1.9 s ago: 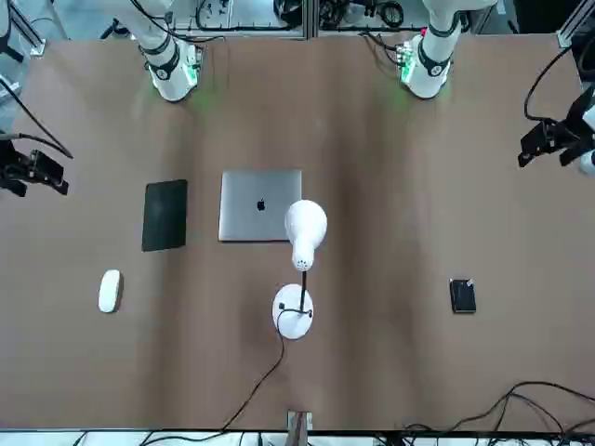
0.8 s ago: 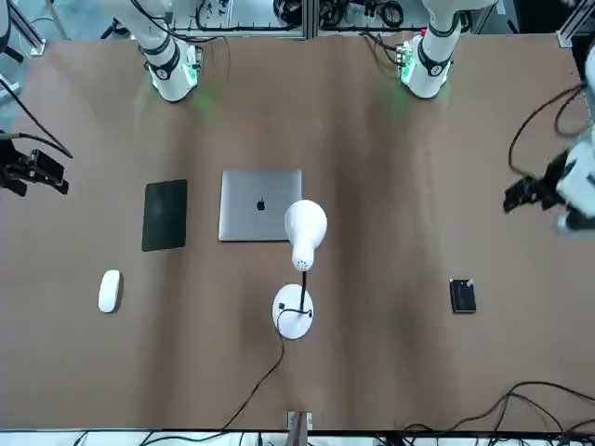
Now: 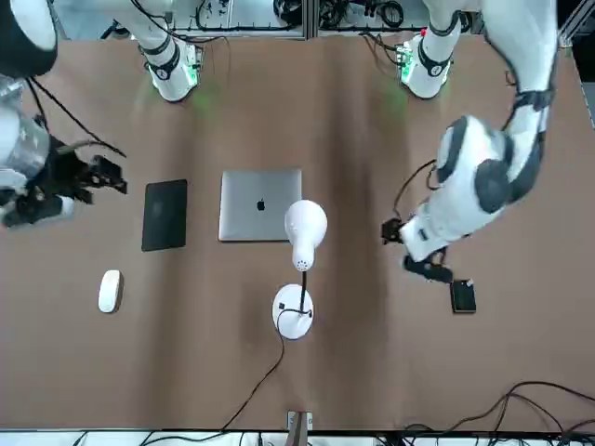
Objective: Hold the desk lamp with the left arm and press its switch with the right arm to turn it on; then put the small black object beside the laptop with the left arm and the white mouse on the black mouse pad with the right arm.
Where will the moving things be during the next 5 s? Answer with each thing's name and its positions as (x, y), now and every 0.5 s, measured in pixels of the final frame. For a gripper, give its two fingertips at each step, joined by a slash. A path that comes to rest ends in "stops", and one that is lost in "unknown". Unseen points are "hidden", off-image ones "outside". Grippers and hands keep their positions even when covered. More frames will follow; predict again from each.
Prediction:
left gripper: (125, 192)/(90, 203) (187, 238)/(172, 244) (243, 264)/(236, 266) (257, 280)/(251, 281) (270, 295)/(266, 297) (281, 300)/(279, 302) (285, 298)/(282, 301) (285, 299)/(282, 302) stops
right gripper: (384, 243)/(415, 252) (347, 262)/(372, 277) (316, 281)/(339, 305) (306, 290)/(329, 313) (297, 299)/(318, 321) (293, 304)/(314, 324) (292, 306)/(304, 320) (294, 310)/(300, 319) stops

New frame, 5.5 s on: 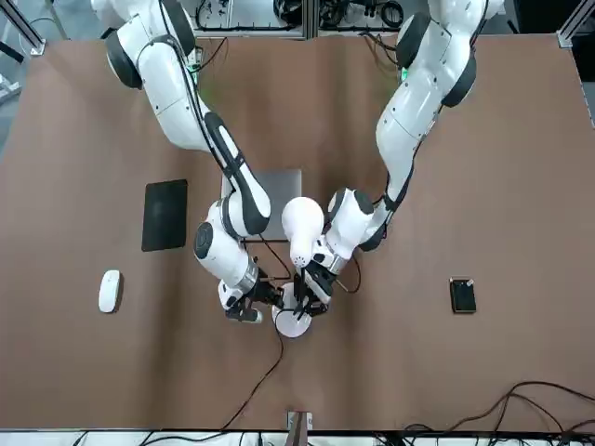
left gripper: (284, 303)/(281, 306) (287, 301)/(284, 303) (283, 301)/(280, 303) (255, 308)/(250, 311) (214, 315)/(208, 316) (151, 303)/(139, 304) (124, 284)/(101, 285) (117, 283)/(88, 284) (122, 285)/(93, 286) (123, 288)/(94, 288) (124, 289)/(97, 289)
right gripper: (295, 311)/(299, 319) (295, 311)/(299, 319) (294, 310)/(301, 319) (292, 304)/(307, 322) (291, 298)/(313, 322) (322, 281)/(345, 305) (373, 265)/(397, 287) (418, 265)/(447, 277) (445, 271)/(477, 277) (452, 290)/(483, 292) (452, 296)/(481, 296)

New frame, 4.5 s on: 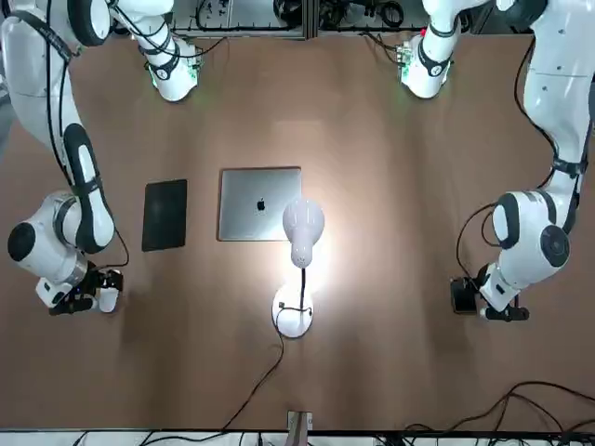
white computer mouse: (110, 291) (110, 291) (111, 291) (112, 289) (114, 286) (115, 284) (130, 259) (144, 234) (155, 219) (161, 218) (163, 217)
small black rectangular device: (463, 296) (463, 296) (463, 296) (464, 296) (464, 296) (465, 295) (422, 264) (378, 233) (347, 214) (333, 212) (330, 212)
left gripper: (123, 288)/(94, 288) (124, 289)/(97, 289) (123, 289)/(100, 289) (124, 287)/(102, 287) (125, 285)/(103, 285) (126, 282)/(104, 282) (140, 257)/(118, 257) (154, 231)/(133, 232) (165, 215)/(144, 216) (172, 215)/(151, 216) (169, 221)/(143, 222)
right gripper: (452, 290)/(483, 292) (452, 296)/(481, 296) (452, 298)/(477, 297) (452, 298)/(477, 297) (452, 298)/(477, 297) (453, 297)/(477, 296) (409, 266)/(434, 265) (366, 234)/(390, 234) (335, 215)/(359, 215) (322, 212)/(345, 212) (317, 212)/(344, 212)

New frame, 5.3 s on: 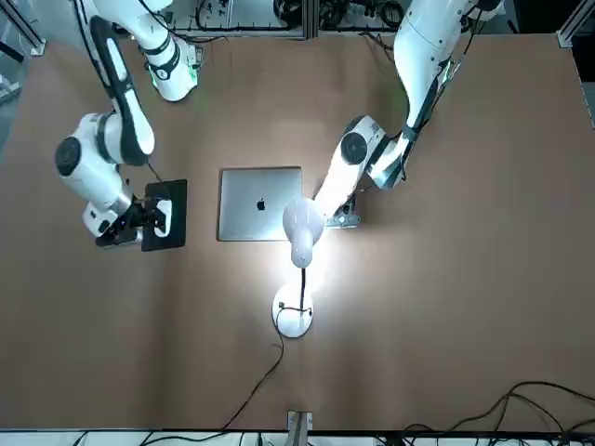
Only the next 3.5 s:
left gripper: (165, 226)/(137, 227) (122, 229)/(90, 232) (89, 227)/(54, 231) (74, 220)/(35, 222) (58, 212)/(16, 212) stops
right gripper: (316, 212)/(346, 212) (328, 208)/(360, 210) (353, 207)/(386, 208) (395, 207)/(430, 207) (437, 208)/(475, 206) (482, 166)/(523, 166) (492, 151)/(534, 153) (493, 162)/(535, 164)

